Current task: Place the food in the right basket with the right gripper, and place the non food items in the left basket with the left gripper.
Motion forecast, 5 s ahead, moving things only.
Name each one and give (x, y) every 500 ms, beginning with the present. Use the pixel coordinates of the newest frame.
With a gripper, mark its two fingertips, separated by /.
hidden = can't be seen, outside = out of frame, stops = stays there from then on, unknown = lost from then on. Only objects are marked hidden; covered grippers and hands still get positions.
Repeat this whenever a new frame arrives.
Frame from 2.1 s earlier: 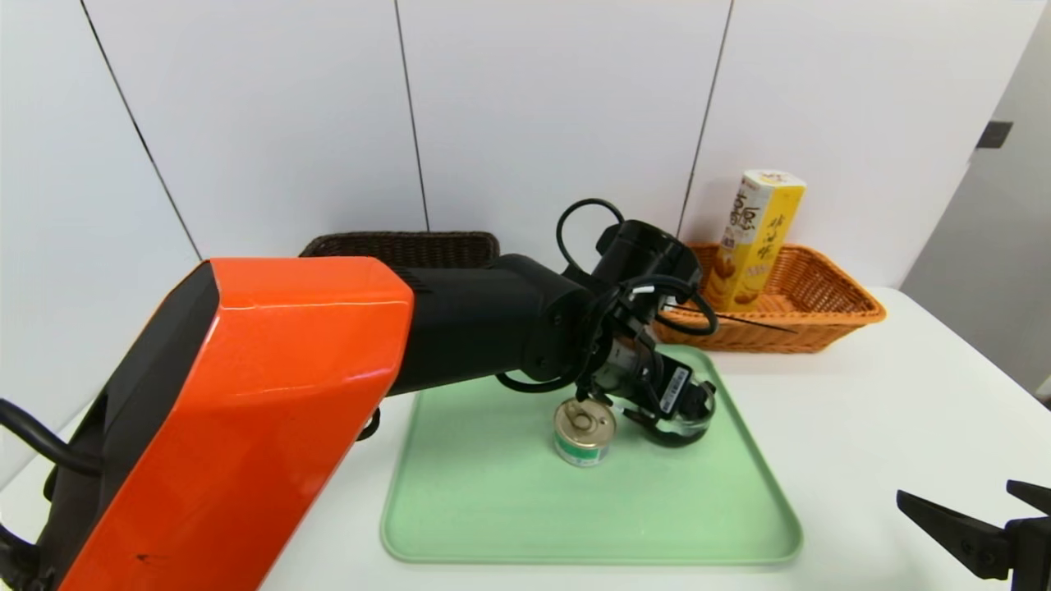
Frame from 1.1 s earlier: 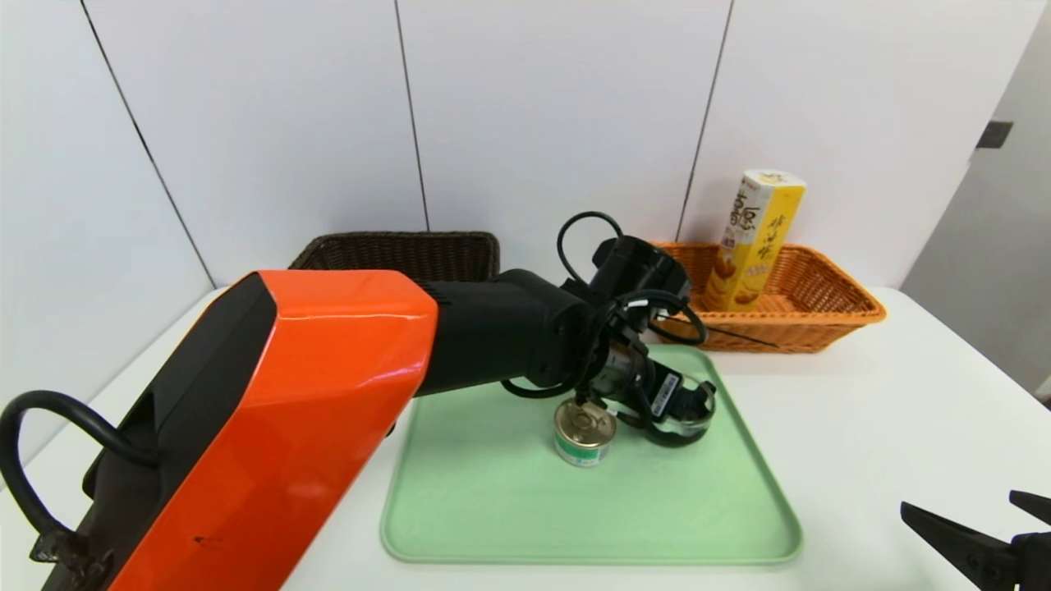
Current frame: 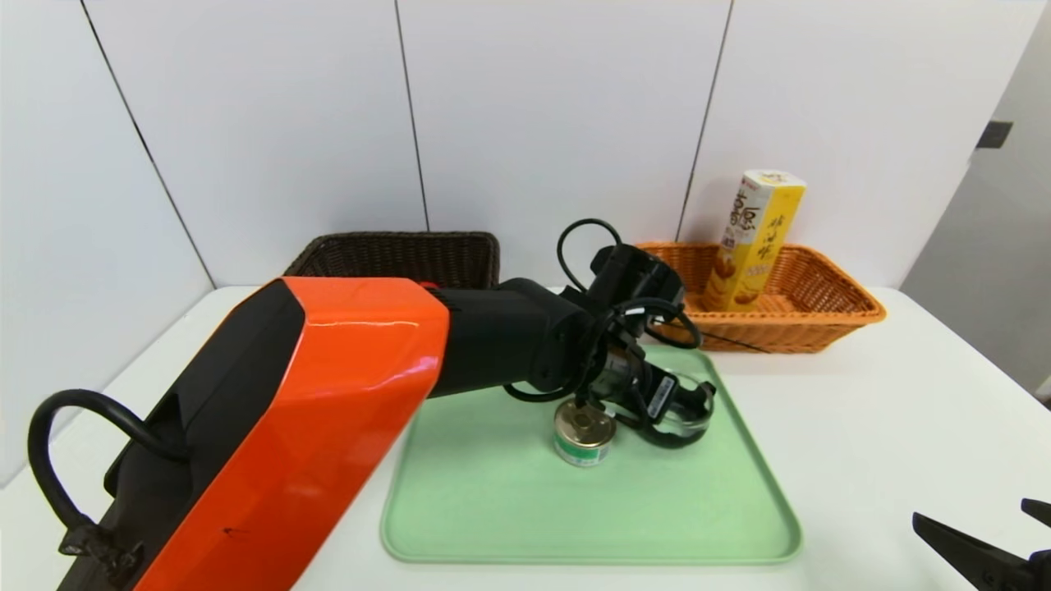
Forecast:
glass cup with black handle: (678, 415) (670, 395) (664, 369) (658, 271) (494, 183) (403, 201) (387, 249) (385, 270) (387, 280) (391, 285) (395, 287)
small red item: hidden hidden hidden (425, 294) (425, 294) (425, 294) (425, 294) (425, 294) (428, 294) (437, 294) (449, 295)
robot's left gripper: (621, 373)/(664, 397) (633, 381)/(636, 383) (635, 360)/(638, 362) (613, 261)/(617, 262) (455, 181)/(458, 180) (372, 212)/(375, 212) (362, 258)/(365, 258) (367, 279)/(370, 279) (367, 281)/(370, 280) (352, 284)/(383, 276) (324, 236)/(379, 222)

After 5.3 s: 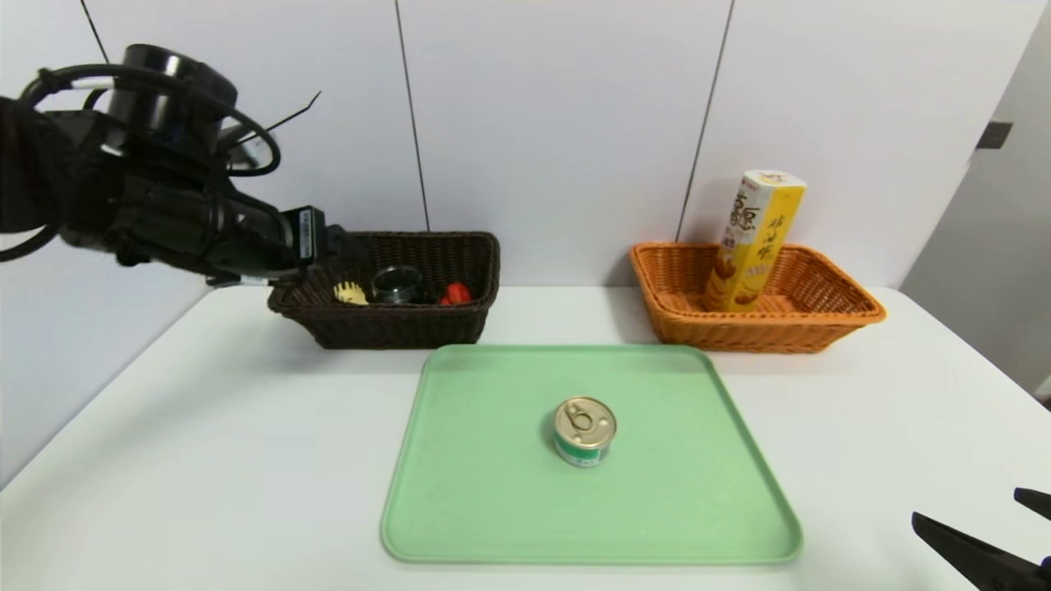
robot's left gripper: (290, 272)/(362, 257) (196, 375)/(289, 371) (97, 495)/(196, 507) (67, 519)/(167, 535) (61, 536)/(162, 553) (57, 528)/(160, 545) (70, 514)/(173, 534) (88, 506)/(190, 524) stops
robot's right gripper: (931, 533)/(1028, 505) outside/(959, 526) (829, 589)/(869, 486) (712, 505)/(760, 431) (667, 477)/(719, 416) (630, 465)/(687, 411) (609, 509)/(663, 448) (599, 510)/(654, 451) (573, 488)/(633, 435) (564, 474)/(624, 428) (555, 463)/(615, 421)

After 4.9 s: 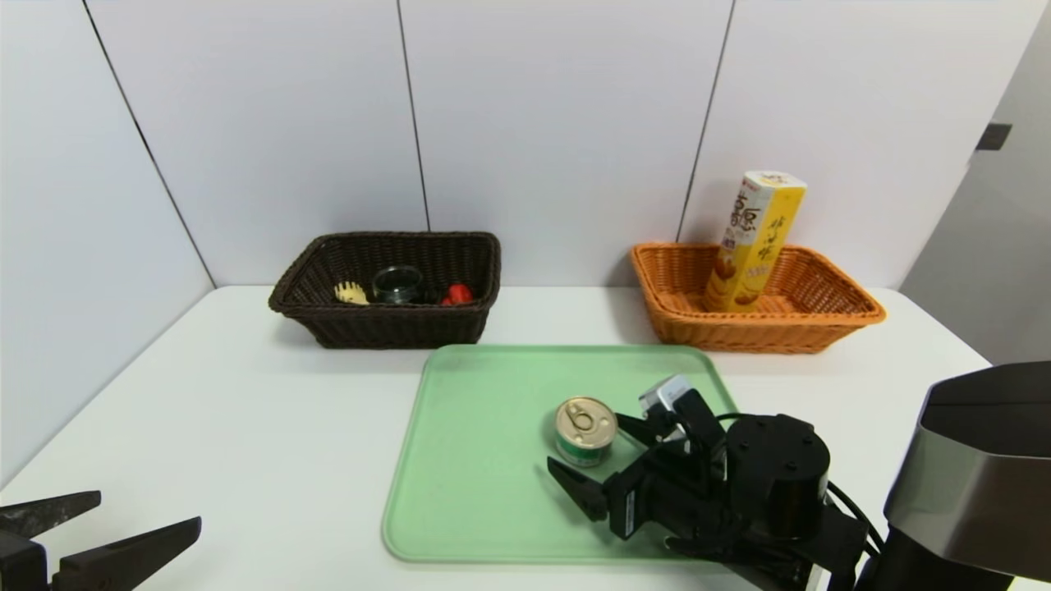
small tin can with green label: (585, 432) (585, 432) (585, 432) (585, 428) (597, 386) (660, 297) (734, 264) (740, 240) (725, 247) (708, 257) (694, 265)
robot's right gripper: (558, 465)/(617, 422) (553, 461)/(612, 419) (554, 448)/(604, 414) (562, 440)/(595, 419) (566, 401)/(601, 382) (627, 310)/(663, 298) (707, 267)/(742, 268) (717, 241)/(752, 247) (706, 238)/(740, 245) (692, 261)/(725, 267) (679, 271)/(711, 276)

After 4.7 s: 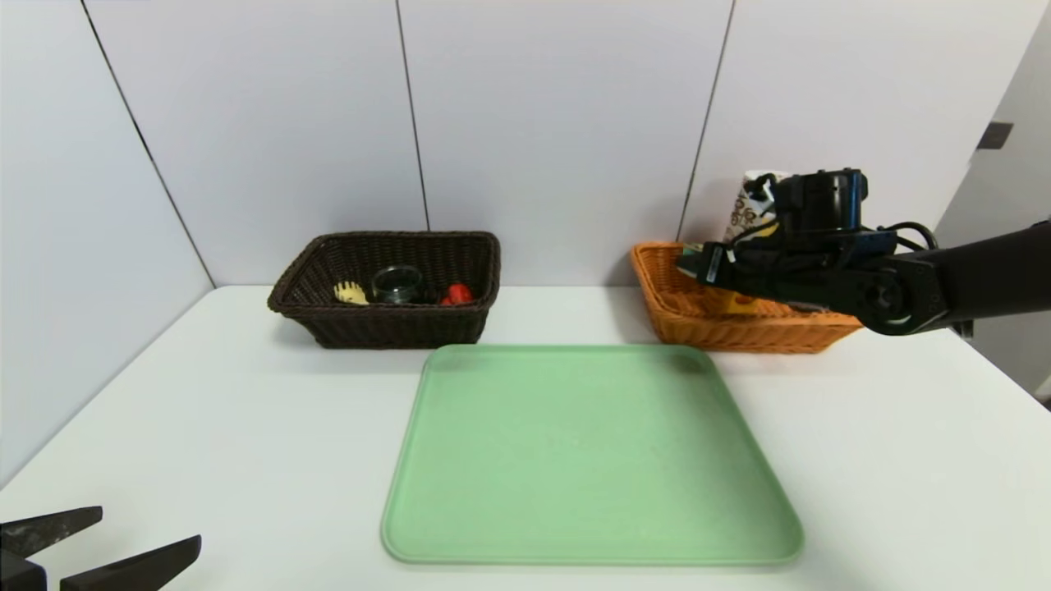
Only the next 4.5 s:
small tin can with green label: (700, 261) (690, 268) (688, 273) (697, 296) (698, 305) stops
robot's left gripper: (87, 525)/(187, 548) (89, 527)/(189, 549) (91, 527)/(191, 549) (92, 523)/(192, 545) (73, 480)/(174, 497) outside/(106, 478) outside outside outside outside
robot's right gripper: (685, 265)/(717, 271) (677, 271)/(709, 277) (672, 273)/(709, 279) (667, 267)/(716, 275) (689, 212)/(751, 223) (822, 237)/(909, 249) (1047, 365)/outside outside outside outside

